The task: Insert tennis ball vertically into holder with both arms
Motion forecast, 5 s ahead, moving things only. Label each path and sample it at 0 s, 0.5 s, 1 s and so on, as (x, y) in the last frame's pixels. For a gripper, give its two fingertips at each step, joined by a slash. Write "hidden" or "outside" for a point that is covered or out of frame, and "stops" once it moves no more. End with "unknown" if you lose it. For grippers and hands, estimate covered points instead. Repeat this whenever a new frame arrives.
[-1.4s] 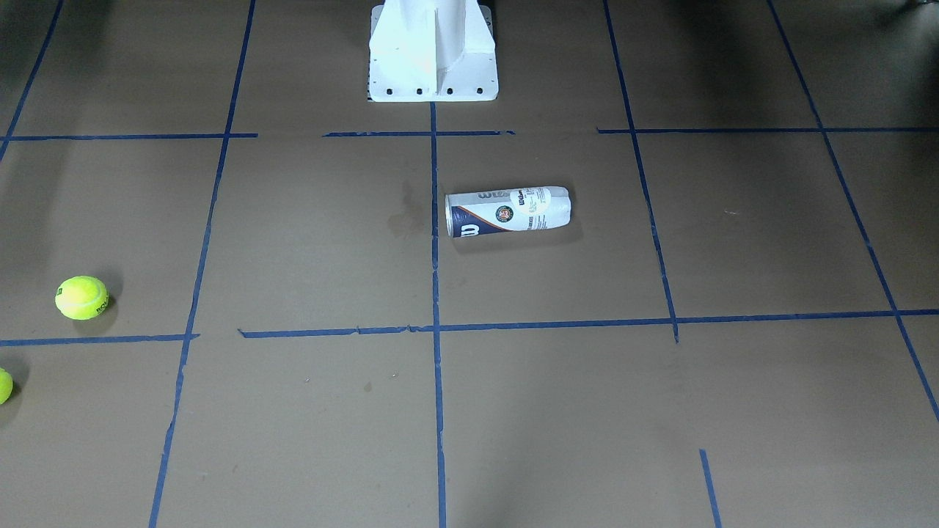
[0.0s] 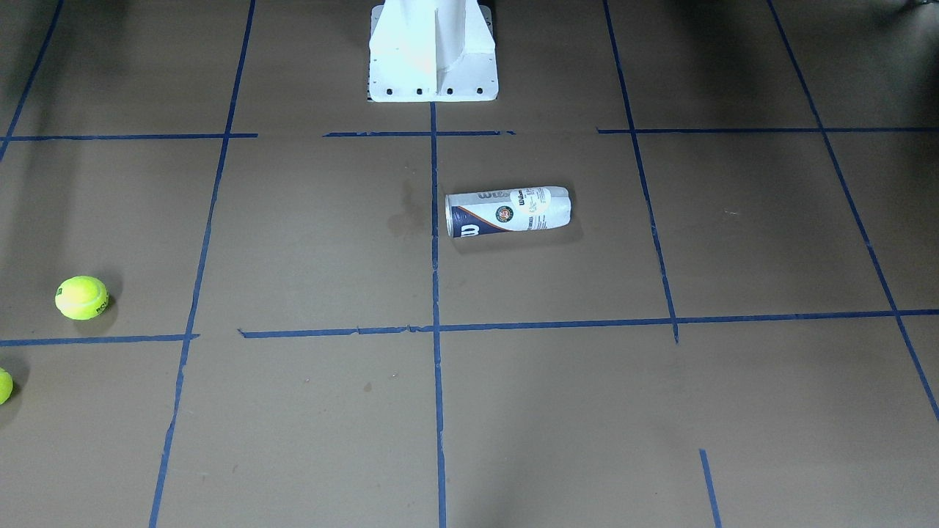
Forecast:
robot's left gripper: outside outside (884, 250)/(822, 205) (725, 249)/(682, 196) (600, 220)/(566, 169) (526, 190)/(497, 143) (502, 194)/(480, 149) (489, 212)/(473, 172) (476, 218)/(463, 180) (472, 229)/(460, 192) (474, 230)/(463, 194)

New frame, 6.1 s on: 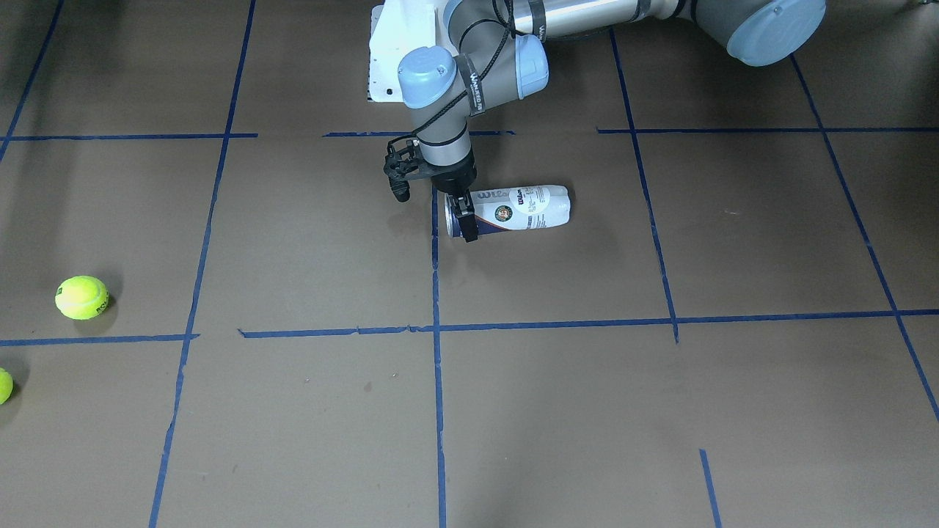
white and navy tennis ball can: (508, 210) (476, 190) (441, 179) (400, 191) (358, 202) (358, 214) (388, 226) (408, 227) (419, 226) (428, 223) (430, 222)
robot's left gripper: (471, 240)/(462, 211) (445, 219)/(435, 188) (395, 196)/(378, 162) (351, 165)/(325, 124) (369, 178)/(339, 137) (395, 196)/(365, 157) (412, 207)/(382, 171) (424, 216)/(396, 181) (433, 223)/(404, 188) (451, 219)/(420, 182) (452, 219)/(420, 182)

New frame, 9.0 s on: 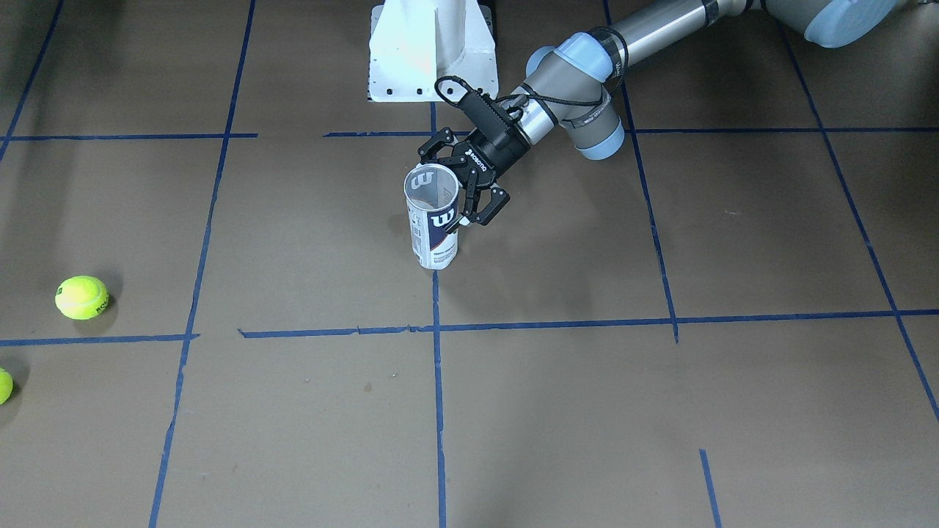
yellow tennis ball: (82, 298) (82, 298) (82, 298) (82, 298) (82, 298) (82, 298) (82, 298) (82, 298) (87, 296) (96, 291) (121, 263)
robot's right gripper: outside outside outside outside outside (31, 256)/outside (79, 281)/(13, 306) (99, 286)/(39, 312) (109, 284)/(52, 308) (115, 286)/(74, 305) (163, 238)/(118, 256)

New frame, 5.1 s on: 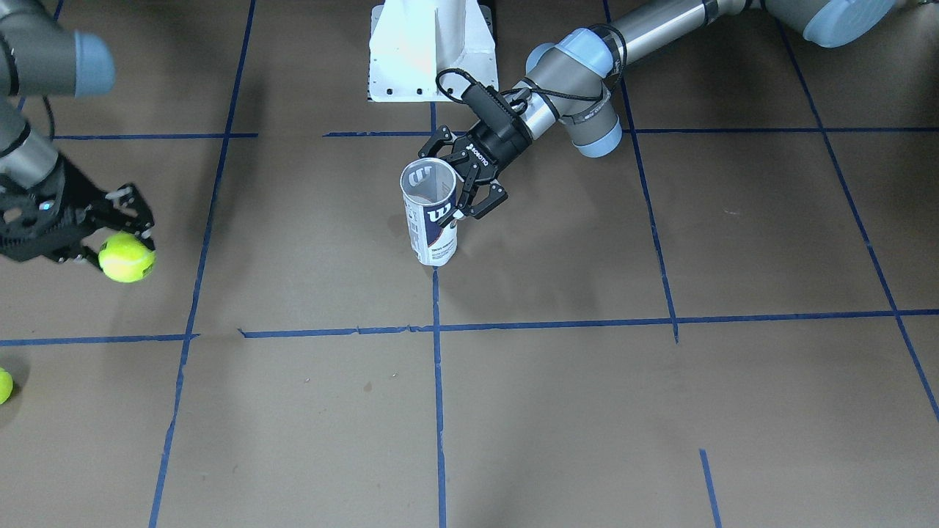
yellow tennis ball: (126, 257) (229, 214) (332, 172) (409, 144) (416, 154) (425, 161) (431, 162) (431, 183) (431, 218) (431, 236) (431, 236)
robot's right gripper: (185, 219)/(138, 236) (298, 155)/(250, 170) (390, 130)/(341, 144) (445, 140)/(395, 152) (452, 149)/(402, 160) (456, 160)/(407, 170) (461, 159)/(410, 169) (466, 155)/(399, 168) (465, 148)/(397, 162) (400, 169)/(328, 186) (249, 226)/(167, 250)

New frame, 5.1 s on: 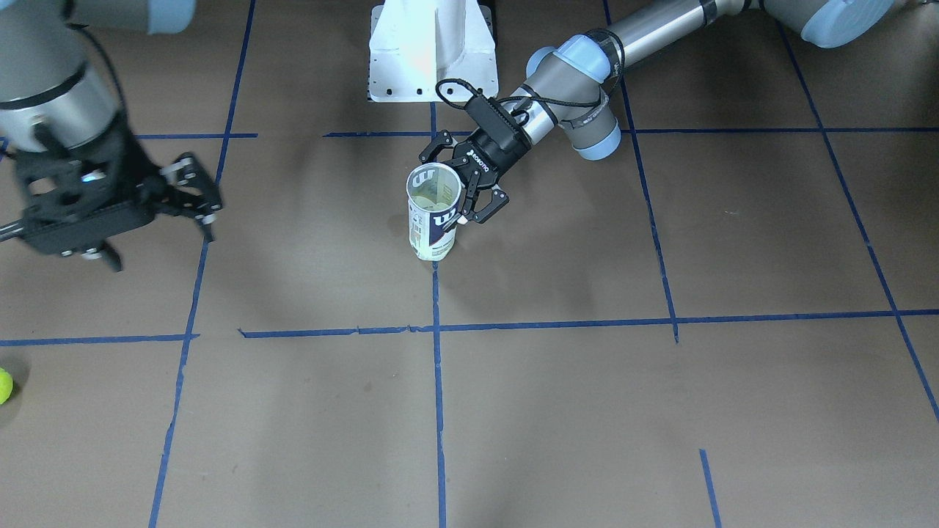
yellow tennis ball: (0, 386) (0, 386) (0, 386) (0, 386) (0, 386) (2, 387) (5, 390) (9, 392) (91, 344) (246, 219) (329, 153)
robot's right gripper: (212, 238)/(127, 265) (69, 304)/outside (1, 374)/outside outside outside (5, 364)/outside (4, 373)/outside (29, 377)/outside (138, 320)/(92, 339) (280, 193)/(234, 207) (386, 124)/(341, 135)

